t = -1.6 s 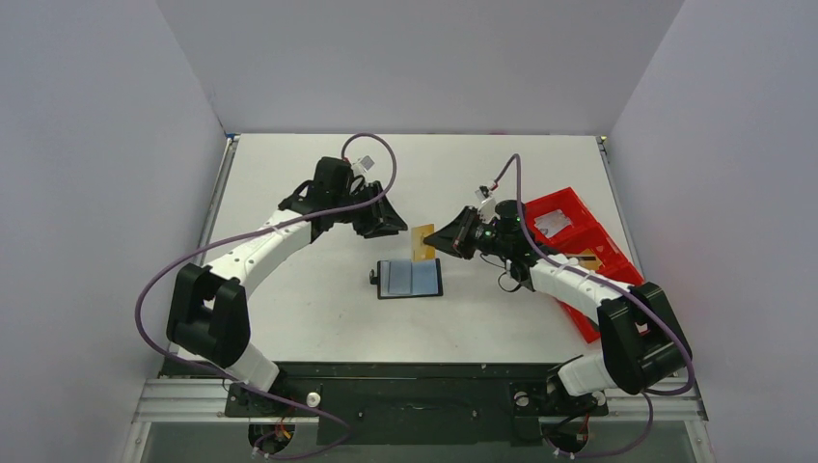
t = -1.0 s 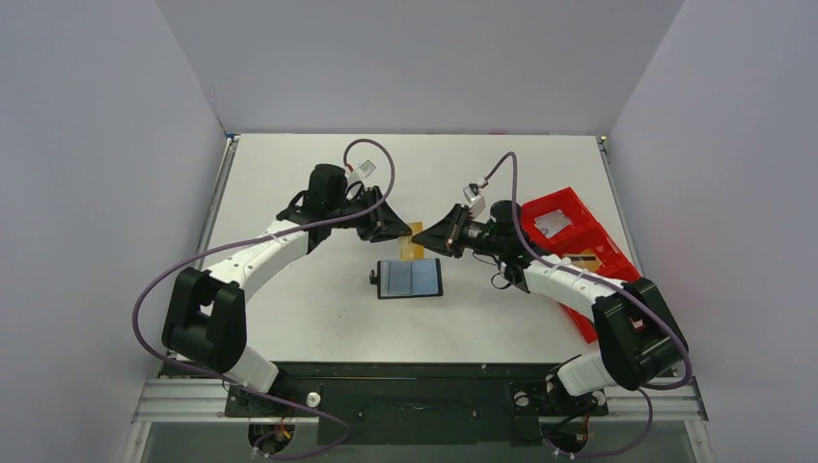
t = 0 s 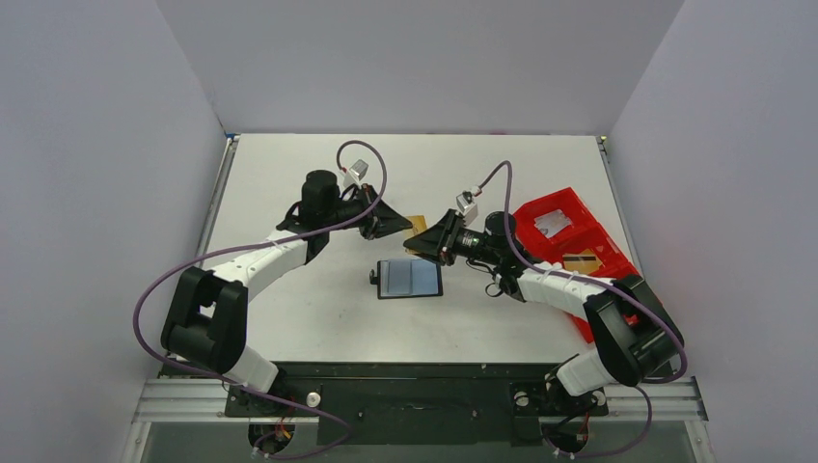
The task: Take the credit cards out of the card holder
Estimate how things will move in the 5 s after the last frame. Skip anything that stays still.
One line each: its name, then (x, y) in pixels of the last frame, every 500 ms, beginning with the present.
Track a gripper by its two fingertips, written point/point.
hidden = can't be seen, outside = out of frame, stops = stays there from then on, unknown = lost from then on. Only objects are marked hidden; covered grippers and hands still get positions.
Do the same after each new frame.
gold credit card: (415, 234) (435, 231) (455, 227) hidden hidden (576, 263) hidden (578, 261) hidden hidden (583, 260)
left gripper: (414, 224)/(410, 228) (404, 224)/(395, 231) (393, 225)/(379, 233) (387, 234)/(371, 242) (390, 239)/(372, 247) (392, 239)/(374, 246) (392, 239)/(376, 246) (392, 241)/(376, 247) (378, 247)/(361, 253) (366, 254)/(347, 261) (359, 258)/(340, 266)
right gripper: (404, 242)/(408, 247) (423, 239)/(426, 245) (442, 237)/(445, 242) (525, 247)/(530, 255) (566, 251)/(571, 261) (566, 252)/(571, 262) (563, 250)/(569, 262) (560, 244)/(569, 266) (496, 236)/(508, 250) (432, 249)/(446, 257) (396, 269)/(413, 274)

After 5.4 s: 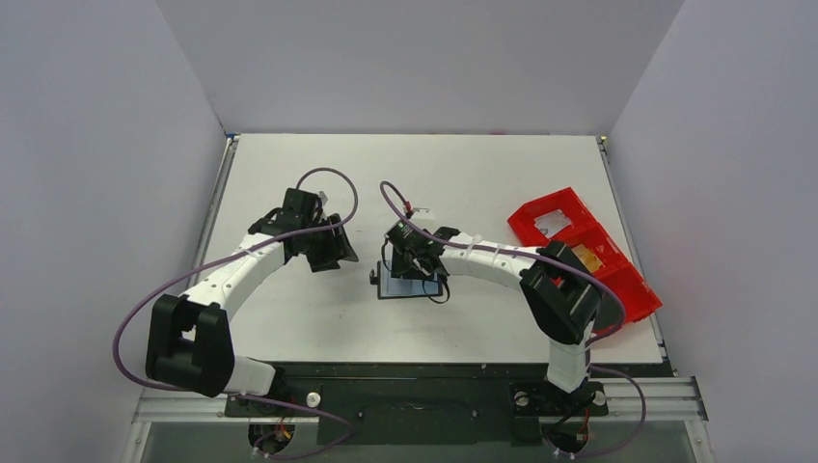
left gripper: (358, 260)/(340, 267) (358, 258)/(341, 267) (368, 265)/(351, 272) (386, 273)/(371, 279) (399, 271)/(381, 279) (400, 272)/(382, 280) (397, 275)/(381, 281) (401, 276)/(384, 281) (395, 279)/(385, 283) (396, 279)/(386, 283) (410, 273)/(396, 280)
right gripper: (392, 274)/(410, 278) (387, 280)/(404, 284) (402, 278)/(414, 281) (405, 280)/(416, 281) (405, 280)/(415, 281) (404, 280)/(414, 281) (402, 279)/(412, 281) (403, 279)/(412, 281) (399, 278)/(409, 280) (414, 268)/(429, 274) (428, 263)/(444, 270)

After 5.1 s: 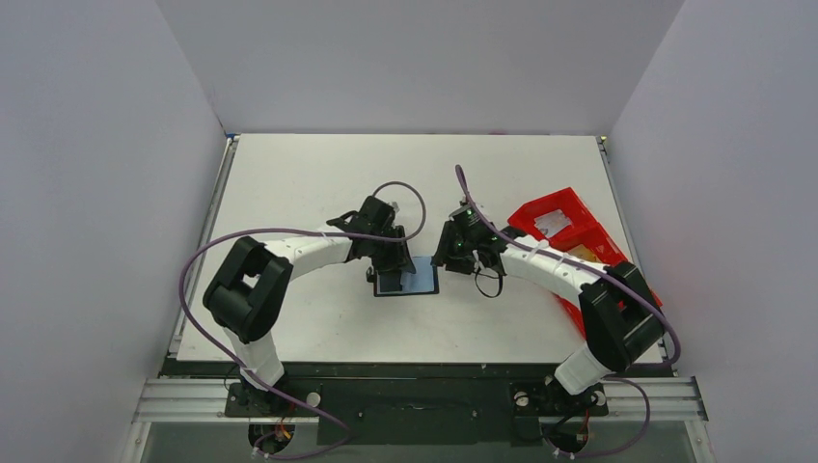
left gripper: (414, 271)/(399, 279) (426, 271)/(412, 276) (421, 266)/(406, 271) (389, 267)/(375, 272) (382, 273)/(373, 278) (381, 275)/(374, 279) (383, 275)/(376, 279) (387, 273)/(379, 278) stops
right gripper: (432, 262)/(447, 269) (445, 259)/(460, 266) (440, 260)/(455, 268) (415, 257)/(430, 264) (400, 268)/(415, 272) (396, 272)/(411, 276) (395, 273)/(408, 276) (399, 273)/(409, 277) (403, 273)/(411, 277) (409, 270)/(414, 276) (412, 269)/(416, 275)

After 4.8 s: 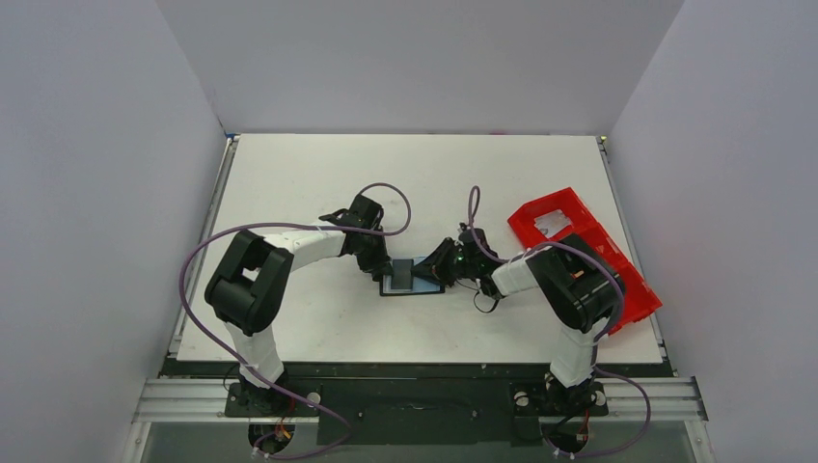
black credit card: (401, 274) (402, 274) (404, 274) (406, 274) (414, 273) (422, 272) (425, 267) (427, 258) (423, 248) (423, 246) (426, 237)
left gripper: (391, 272)/(382, 278) (391, 272)/(382, 278) (392, 272)/(383, 278) (392, 272)/(383, 278) (392, 272)/(383, 278) (393, 270)/(383, 274) (402, 264)/(390, 268) (414, 256)/(400, 262) (418, 245)/(410, 253) (419, 242)/(415, 246) (419, 233)/(415, 237)
right gripper: (412, 269)/(415, 275) (413, 269)/(417, 275) (414, 268)/(418, 274) (416, 267)/(419, 273) (423, 266)/(426, 271) (433, 265)/(434, 269) (436, 259)/(438, 263) (437, 249)/(438, 253) (433, 239)/(434, 243) (433, 236)/(435, 246) (432, 231)/(435, 246)

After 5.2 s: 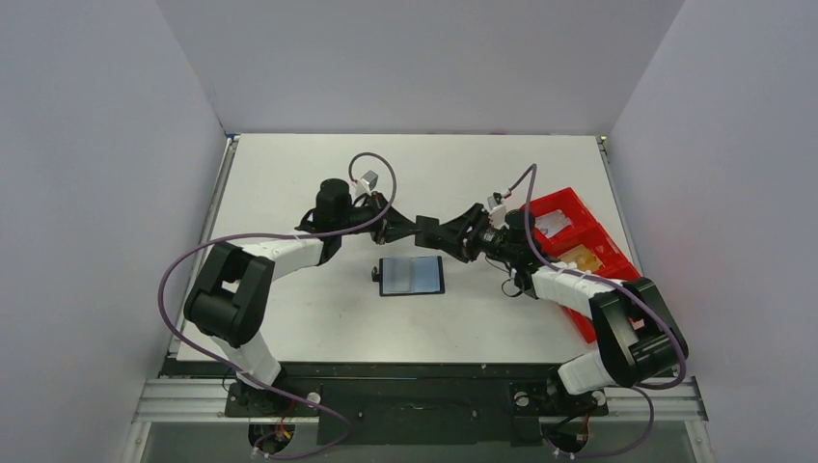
black credit card: (427, 231) (429, 230) (438, 239) hidden hidden hidden hidden hidden (597, 312) stops
left gripper: (419, 228)/(415, 231) (422, 226)/(418, 230) (418, 231)/(409, 240) (400, 246)/(388, 252) (395, 253)/(380, 259) (396, 255)/(381, 260) (397, 255)/(382, 261) (397, 256)/(382, 261) (397, 256)/(382, 261) (395, 254)/(379, 259) (385, 250)/(369, 255)
right gripper: (431, 229)/(433, 243) (432, 231)/(433, 237) (448, 240)/(450, 244) (495, 252)/(500, 258) (531, 250)/(537, 258) (563, 253)/(570, 261) (578, 272)/(584, 279) (584, 279)/(591, 286) (580, 272)/(593, 279) (567, 249)/(585, 260) (508, 232)/(527, 244)

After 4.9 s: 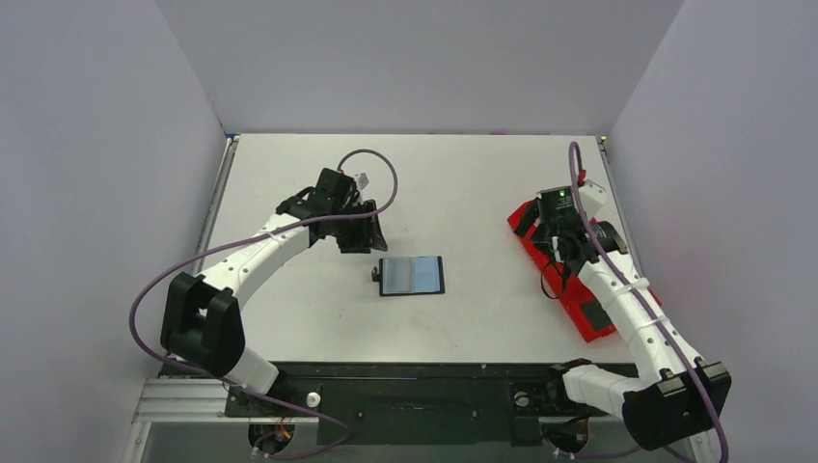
left gripper: (387, 248)/(371, 253) (374, 259)/(357, 264) (367, 259)/(350, 266) (362, 259)/(344, 266) (361, 260)/(343, 267) (362, 261)/(345, 269) (371, 265)/(356, 273) (389, 274)/(376, 280) (399, 276)/(382, 281) (399, 276)/(383, 281) (400, 278)/(390, 281)
right gripper: (519, 230)/(538, 243) (441, 245)/(461, 251) (401, 257)/(423, 261) (387, 269)/(408, 271) (386, 275)/(405, 277) (393, 278)/(407, 280) (403, 277)/(414, 279) stops

